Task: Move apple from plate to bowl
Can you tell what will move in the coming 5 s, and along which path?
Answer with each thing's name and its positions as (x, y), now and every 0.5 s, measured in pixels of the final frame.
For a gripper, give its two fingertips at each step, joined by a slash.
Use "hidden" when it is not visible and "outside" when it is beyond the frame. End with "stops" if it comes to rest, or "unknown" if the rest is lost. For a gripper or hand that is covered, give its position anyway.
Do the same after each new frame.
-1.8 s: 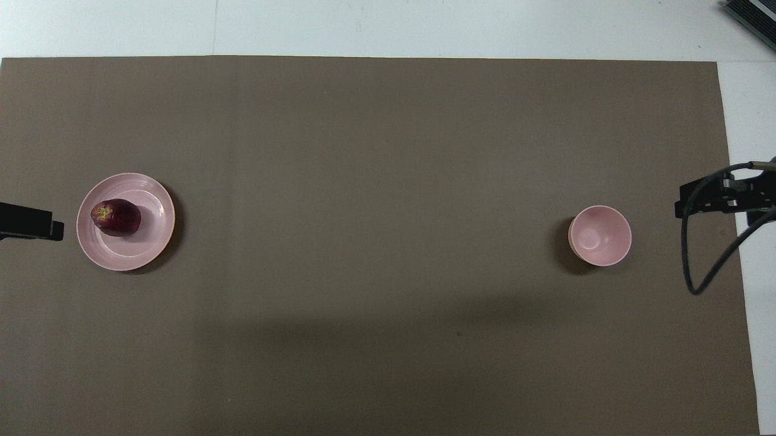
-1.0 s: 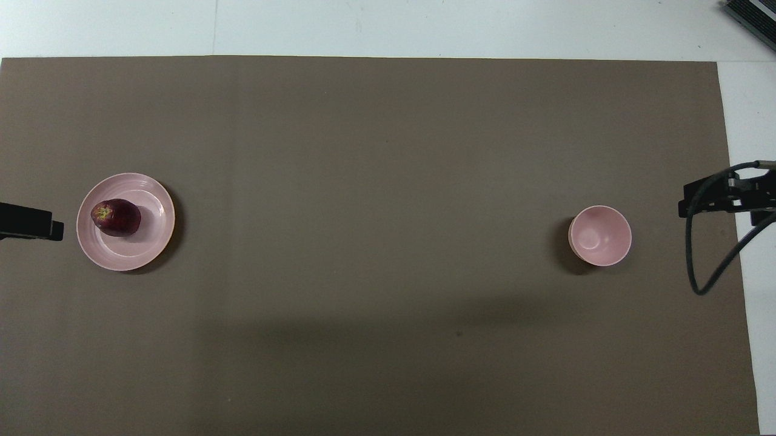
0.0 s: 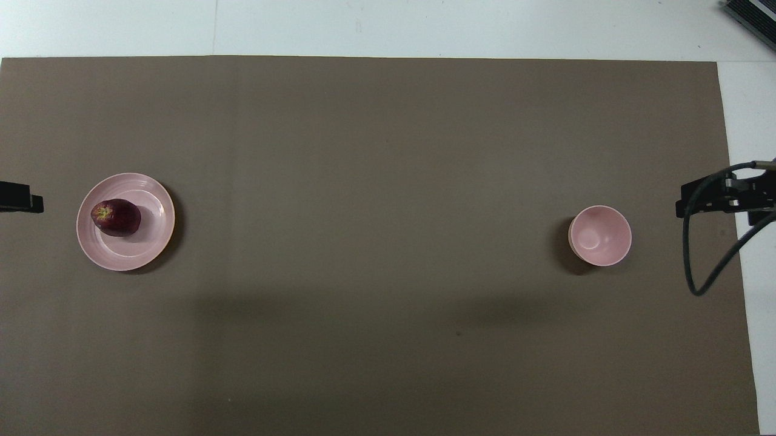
dark red apple: (116, 218) (116, 218) (116, 218) (116, 218) (116, 218) (116, 217) (110, 209) (102, 195) (99, 196) (110, 194) (170, 194)
robot's left gripper: (40, 193)/outside (78, 185)/(26, 197) (119, 203)/(75, 215) (125, 209)/(82, 220) (132, 212)/(90, 224) (129, 213)/(97, 222) (126, 207)/(95, 216) (112, 182)/(85, 197) (109, 185)/(95, 201) (124, 186)/(119, 198) (175, 186)/(171, 198)
robot's right gripper: (748, 218)/(681, 211) (737, 225)/(670, 216) (722, 237)/(657, 220) (686, 250)/(626, 220) (606, 253)/(558, 214) (515, 251)/(481, 205) (460, 249)/(441, 196) (398, 241)/(391, 183) (384, 240)/(379, 180) stops

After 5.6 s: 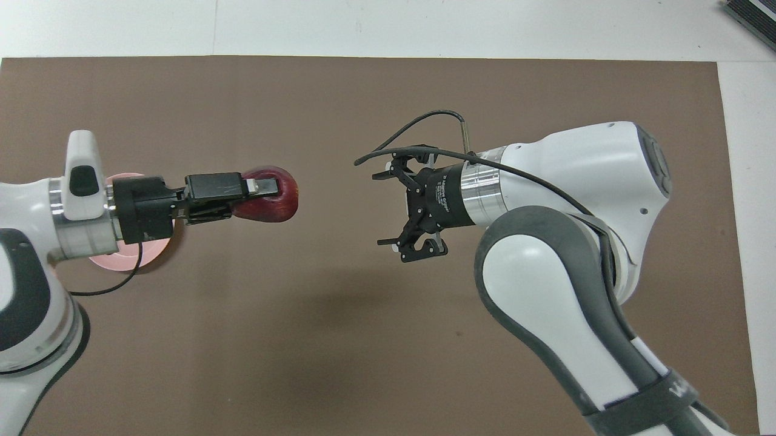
dark red apple: (264, 195) (321, 209) (363, 218) (371, 221) (372, 222) (372, 221) (376, 219) (420, 212) (491, 207) (564, 209) (603, 218)
robot's left gripper: (302, 191)/(289, 203) (353, 206)/(335, 216) (376, 211)/(357, 219) (391, 216)/(370, 224) (389, 214)/(368, 222) (390, 214)/(369, 222) (403, 223)/(373, 233) (386, 209)/(358, 221) (321, 176)/(297, 193) (280, 187)/(244, 198) (223, 221)/(172, 223)
robot's right gripper: (383, 239)/(378, 180) (383, 239)/(378, 180) (383, 241)/(378, 182) (379, 249)/(373, 191) (376, 245)/(371, 200) (376, 245)/(371, 200) (379, 243)/(374, 198) (415, 237)/(409, 194) (499, 229)/(487, 190) (580, 221)/(556, 190) (617, 235)/(592, 211)

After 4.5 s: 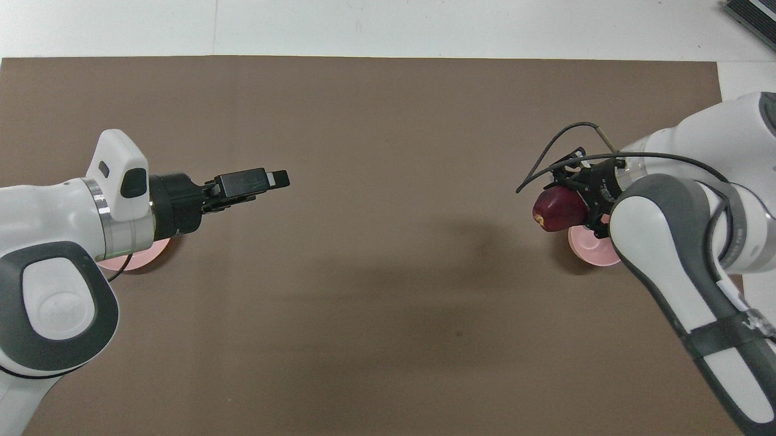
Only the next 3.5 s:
dark red apple: (560, 208) (601, 216) (608, 234) (597, 236) stops
robot's left gripper: (283, 184)/(249, 196) (228, 219)/(178, 222) (139, 219)/(70, 219) (79, 207)/(1, 208) (56, 203)/outside (74, 193)/(2, 200) (68, 196)/outside (67, 200)/outside
robot's right gripper: (573, 221)/(550, 189) (616, 233)/(591, 208) (619, 240)/(591, 213) (669, 205)/(624, 184) (733, 204)/(669, 197) (752, 217)/(681, 212) stops

